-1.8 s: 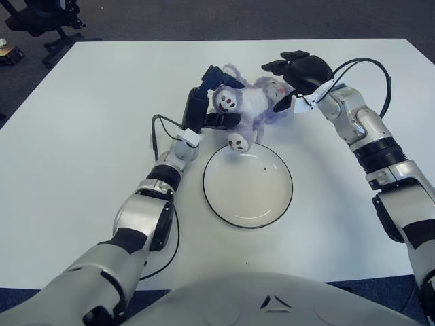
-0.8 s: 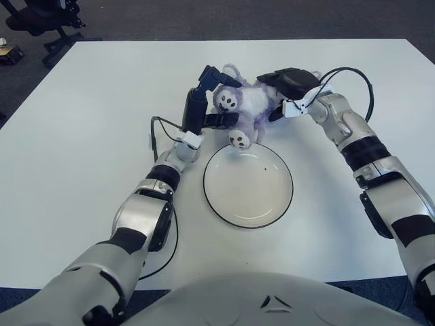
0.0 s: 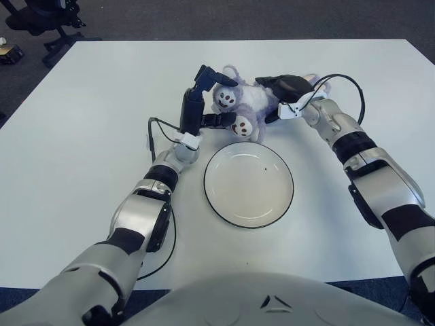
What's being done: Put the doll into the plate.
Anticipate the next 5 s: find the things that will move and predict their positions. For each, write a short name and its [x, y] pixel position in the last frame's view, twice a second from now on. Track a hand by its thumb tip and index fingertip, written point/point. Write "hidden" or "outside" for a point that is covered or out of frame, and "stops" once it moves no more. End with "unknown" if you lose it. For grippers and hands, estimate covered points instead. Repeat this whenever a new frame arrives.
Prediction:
purple plush bunny doll: [261, 101] [261, 101] [263, 101] [265, 103] [267, 104] [269, 105] [269, 106] [270, 107] [273, 114] [276, 125] [280, 136]
left robot hand: [236, 117]/[238, 84] [236, 117]/[237, 85] [236, 118]/[237, 85] [219, 108]/[221, 83] [203, 97]/[205, 80] [186, 86]/[188, 78] [174, 86]/[177, 82] [168, 85]/[172, 84] [171, 86]/[175, 85] [178, 87]/[181, 87] [185, 88]/[186, 88]
right robot hand: [266, 122]/[256, 79] [263, 118]/[256, 82] [264, 119]/[260, 86] [270, 118]/[264, 85] [275, 117]/[267, 84] [281, 117]/[271, 84] [284, 113]/[272, 78] [287, 112]/[273, 76] [290, 117]/[270, 81] [295, 124]/[267, 90] [299, 130]/[263, 99]

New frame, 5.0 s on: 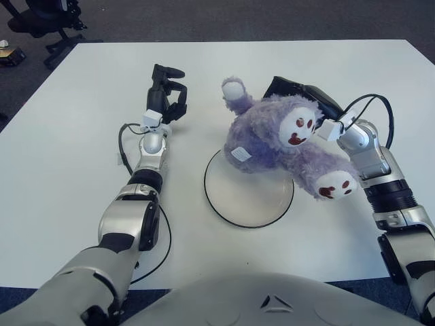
purple plush bunny doll: [280, 136] [281, 147] [283, 157] [282, 166] [273, 169] [263, 169] [252, 162] [248, 163] [249, 169] stops
right robot hand: [299, 130]/[263, 99] [296, 137]/[261, 106] [294, 143]/[258, 114] [291, 150]/[255, 120] [287, 157]/[249, 120] [283, 163]/[245, 118] [276, 161]/[247, 114] [277, 155]/[252, 109] [283, 150]/[258, 104] [293, 131]/[270, 87] [303, 106]/[285, 68]

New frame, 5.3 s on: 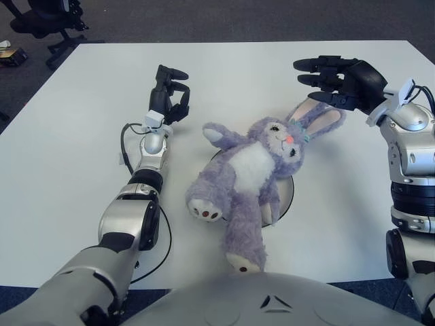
left robot hand: [188, 89]/[189, 88] [188, 90]/[189, 89] [184, 91]/[186, 90] [175, 91]/[181, 90] [174, 93]/[182, 95] [178, 96]/[186, 102] [180, 99]/[189, 108] [180, 99]/[191, 115] [182, 100]/[193, 119] [186, 101]/[196, 121] [188, 102]/[198, 122]
right robot hand: [308, 95]/[294, 65] [314, 91]/[309, 68] [312, 95]/[311, 80] [321, 101]/[322, 92] [337, 106]/[338, 103] [348, 108]/[346, 106] [349, 117]/[346, 114] [326, 113]/[325, 110] [314, 111]/[315, 105] stops

